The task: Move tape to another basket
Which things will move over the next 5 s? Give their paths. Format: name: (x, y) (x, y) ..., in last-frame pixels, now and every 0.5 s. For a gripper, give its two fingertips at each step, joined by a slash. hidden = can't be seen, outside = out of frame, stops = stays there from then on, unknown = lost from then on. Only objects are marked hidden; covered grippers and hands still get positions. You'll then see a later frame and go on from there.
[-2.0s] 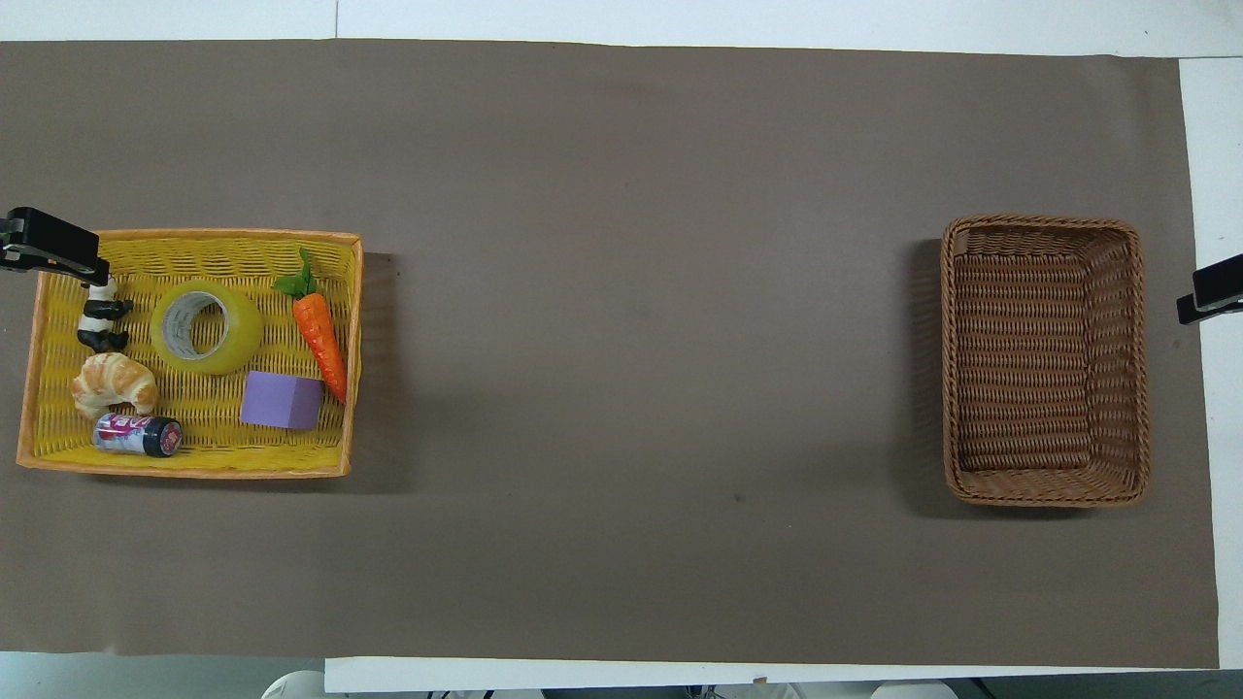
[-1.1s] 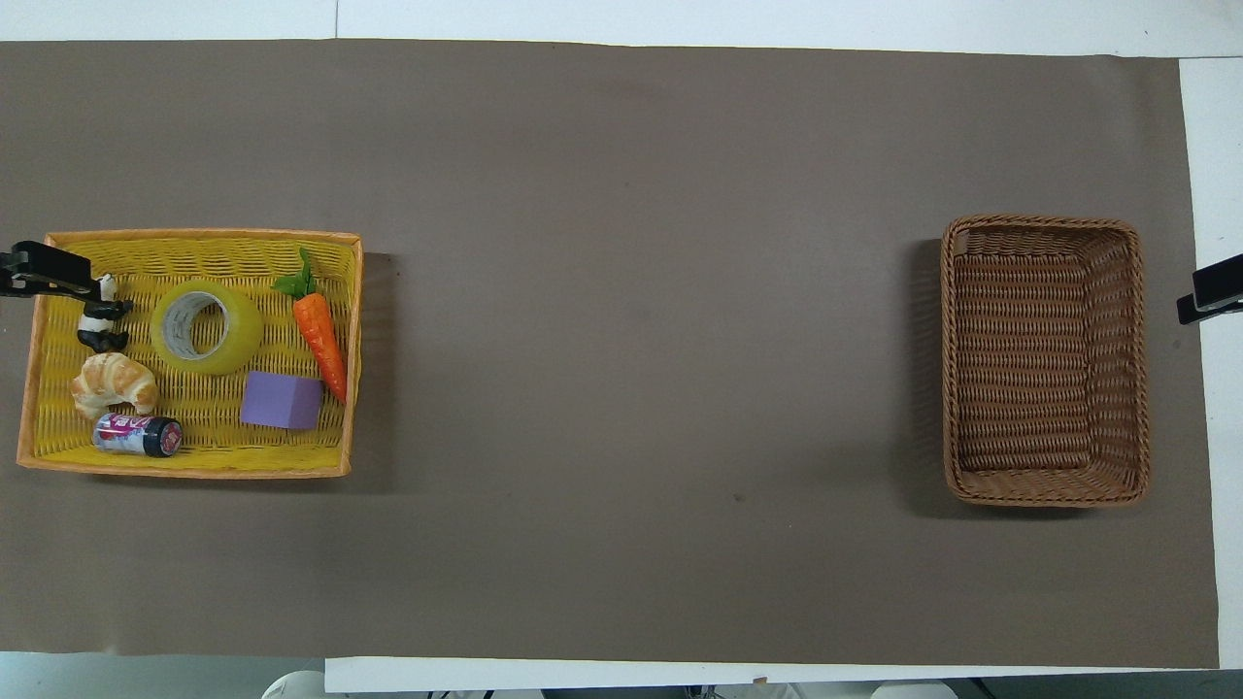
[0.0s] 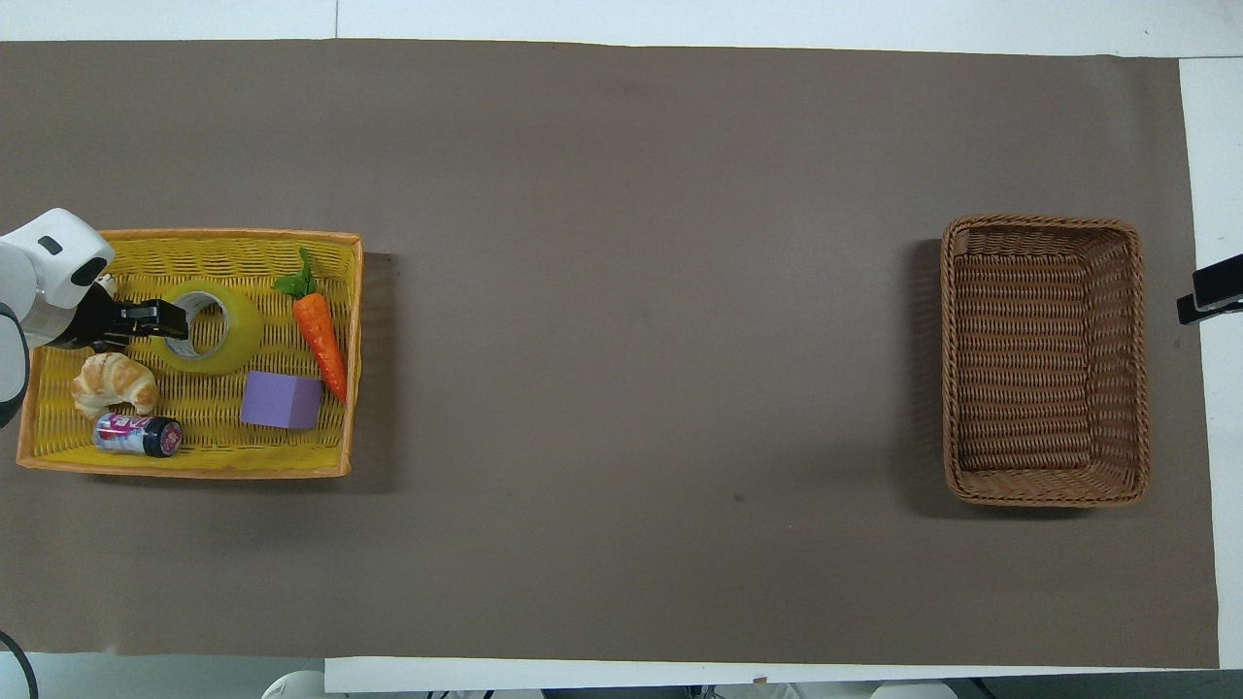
yellow tape roll: (206, 328) (206, 328) (211, 331) (287, 278) (466, 260) (539, 279) (526, 274) (529, 281) (536, 289) stops
robot's left gripper: (175, 329)/(119, 335) (199, 332)/(147, 335) (191, 336)/(174, 337) (188, 257)/(169, 261) (518, 313)/(500, 320) (480, 283)/(463, 291) (490, 290)/(472, 298) (509, 304)/(491, 311) stops
robot's right gripper: outside/(1187, 312) outside/(1187, 312) outside/(1187, 312) outside/(1187, 312) outside/(1187, 312) outside/(1165, 315) (909, 261)/(859, 244) (658, 251)/(614, 216) (621, 262)/(580, 230) (605, 283)/(561, 254) (593, 293)/(550, 268)

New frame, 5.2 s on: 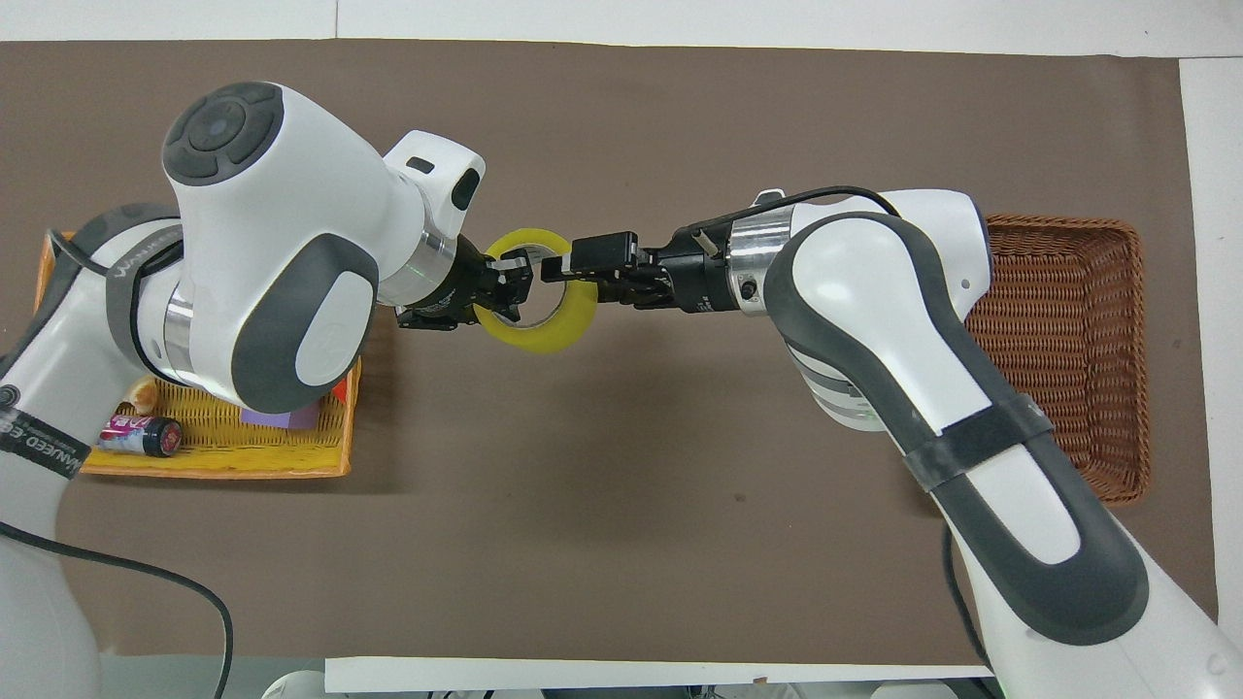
yellow tape roll: (534, 291) (530, 289) (537, 288) (686, 275) (987, 322) (1034, 373) (1034, 391) (1039, 386) stops
robot's left gripper: (507, 310)/(489, 317) (504, 308)/(486, 316) (400, 271)/(329, 297) (77, 271)/outside (85, 272)/outside (97, 266)/(1, 279) (97, 270)/outside (127, 274)/(21, 273) stops
robot's right gripper: (588, 291)/(551, 270) (582, 288)/(556, 275) (583, 289)/(557, 276) (732, 265)/(714, 255) (1018, 314)/(1014, 312) (1059, 361)/(1058, 362) (1055, 375)/(1052, 378) (1058, 375)/(1054, 379) (1084, 348)/(1070, 364) (1153, 296)/(1099, 326) outside/(1167, 303)

